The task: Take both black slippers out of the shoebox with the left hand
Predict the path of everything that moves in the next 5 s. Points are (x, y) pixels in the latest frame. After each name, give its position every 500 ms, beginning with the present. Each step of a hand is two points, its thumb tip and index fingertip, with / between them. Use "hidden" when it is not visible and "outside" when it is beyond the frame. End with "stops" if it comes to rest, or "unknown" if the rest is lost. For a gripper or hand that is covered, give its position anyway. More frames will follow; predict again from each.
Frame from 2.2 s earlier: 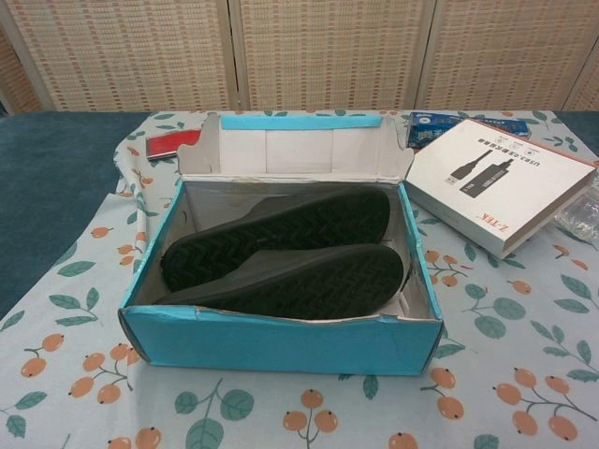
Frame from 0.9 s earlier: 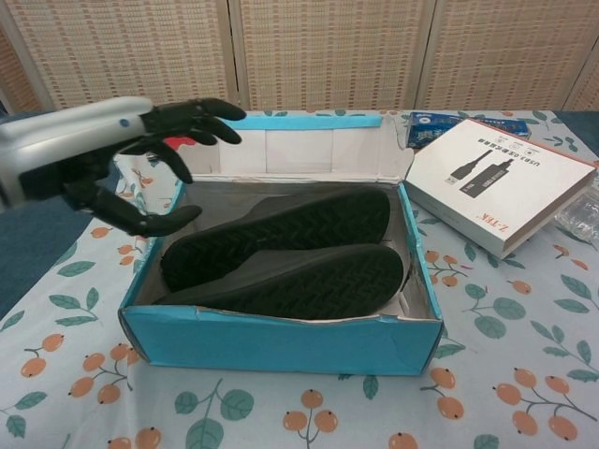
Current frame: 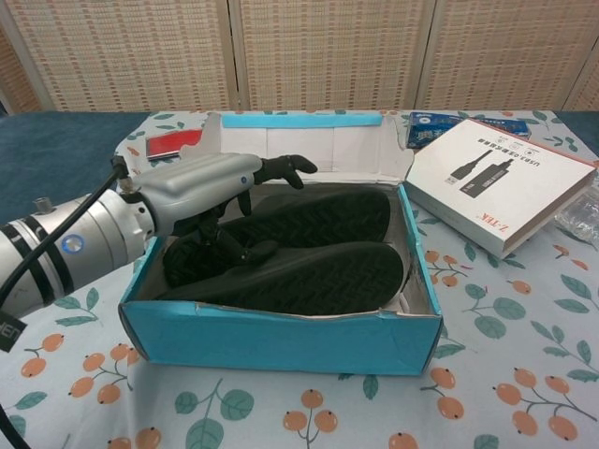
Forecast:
black slipper: (277, 234) (276, 234) (265, 244) (271, 253) (267, 211) (157, 135) (11, 90) (6, 165) (30, 202) (39, 213) (26, 195)
black slipper: (288, 283) (289, 284) (283, 295) (298, 308) (298, 303) stops
turquoise shoebox: (285, 259) (285, 259) (275, 268) (292, 274) (294, 269) stops
left robot hand: (277, 245)/(316, 170) (253, 253)/(285, 199) (239, 274)/(270, 217) (261, 258)/(281, 217) (263, 205)/(292, 167) (152, 132)/(177, 94) (0, 80)/(18, 36) (0, 213)/(22, 173) (21, 223)/(39, 152) outside (45, 239)/(96, 107)

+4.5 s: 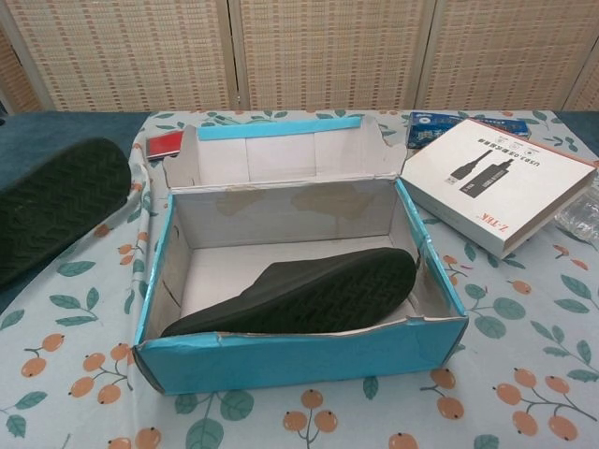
black slipper: (39, 213) (26, 195) (38, 200) stops
black slipper: (297, 299) (297, 299) (297, 299) (297, 299) (296, 300) (294, 279) (291, 210) (241, 155) (129, 170) (5, 201) (8, 250)
turquoise shoebox: (295, 266) (295, 266) (295, 266) (295, 266) (295, 266) (296, 265) (283, 244) (259, 257) (254, 262) stops
left robot hand: outside (45, 239)/(96, 107) (177, 276)/(226, 155) (291, 305)/(317, 203) (294, 328)/(317, 254) (299, 305)/(321, 238) (277, 239)/(322, 167) (230, 189)/(270, 109) outside outside (3, 262)/(36, 224)

